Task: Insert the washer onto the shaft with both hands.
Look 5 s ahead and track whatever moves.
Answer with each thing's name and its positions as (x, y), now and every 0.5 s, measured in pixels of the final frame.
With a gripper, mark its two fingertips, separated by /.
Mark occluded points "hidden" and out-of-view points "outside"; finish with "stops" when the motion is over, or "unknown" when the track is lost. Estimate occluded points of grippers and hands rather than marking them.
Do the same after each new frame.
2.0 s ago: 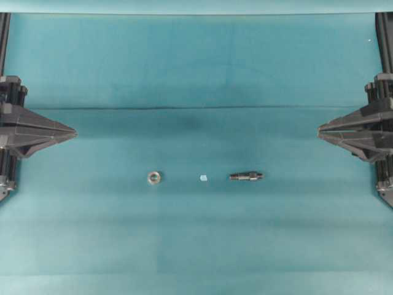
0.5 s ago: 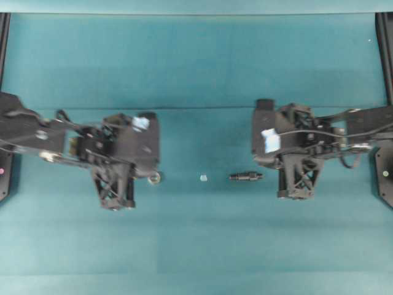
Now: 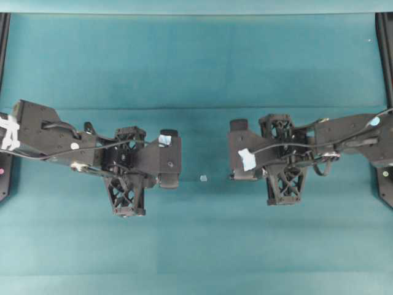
robot's left gripper: (160, 182)/(160, 183) (160, 181)/(160, 182) (158, 161)/(158, 196) (158, 159)/(159, 194) (158, 158)/(159, 193) (157, 159)/(158, 194) (157, 161)/(158, 195) (157, 168)/(157, 194) (157, 178)/(157, 191) stops
robot's right gripper: (252, 168)/(252, 168) (254, 172)/(254, 172) (254, 192)/(249, 156) (254, 193)/(250, 158) (256, 193)/(252, 159) (254, 194)/(250, 160) (254, 193)/(250, 160) (253, 186)/(251, 167) (252, 179)/(251, 175) (252, 179)/(251, 175) (248, 176)/(248, 172)

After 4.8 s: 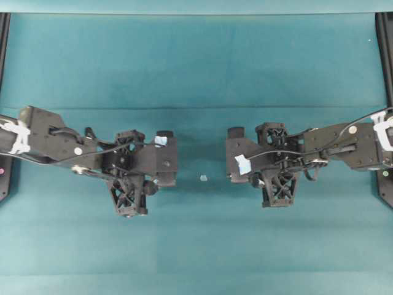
silver metal washer: hidden hidden (164, 173) (168, 165) (176, 154) (185, 159) (189, 161) (193, 161) (198, 161) (202, 162) (207, 162)
dark threaded metal shaft: (244, 176) (243, 176) (236, 168) (224, 168) (212, 172) (208, 165) stops
robot's left gripper: (161, 177)/(161, 190) (157, 175)/(157, 189) (164, 171)/(164, 185) (170, 147)/(172, 161) (174, 145)/(176, 158) (185, 151)/(186, 165) (188, 152)/(189, 166) (192, 151)/(194, 165) (198, 152)/(200, 166) (207, 154)/(209, 168) (208, 154)/(210, 168)
robot's right gripper: (249, 176)/(249, 172) (248, 176)/(248, 172) (239, 175)/(240, 171) (236, 166)/(237, 162) (219, 177)/(219, 173) (214, 168)/(215, 163) stops

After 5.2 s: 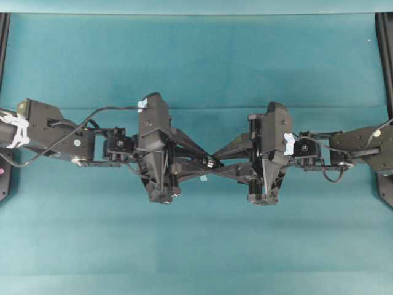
robot's left gripper: (210, 155)/(212, 168) (212, 153)/(215, 166) (210, 137)/(216, 170) (177, 138)/(182, 172) (161, 141)/(166, 175) (159, 142)/(164, 175) stops

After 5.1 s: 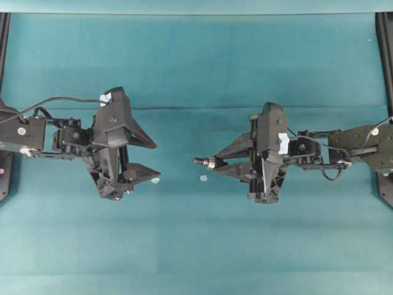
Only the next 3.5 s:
robot's left gripper: (158, 143)/(162, 176) (158, 143)/(162, 176) (158, 145)/(162, 179) (158, 149)/(162, 183) (158, 152)/(161, 186) (155, 152)/(158, 186) stops

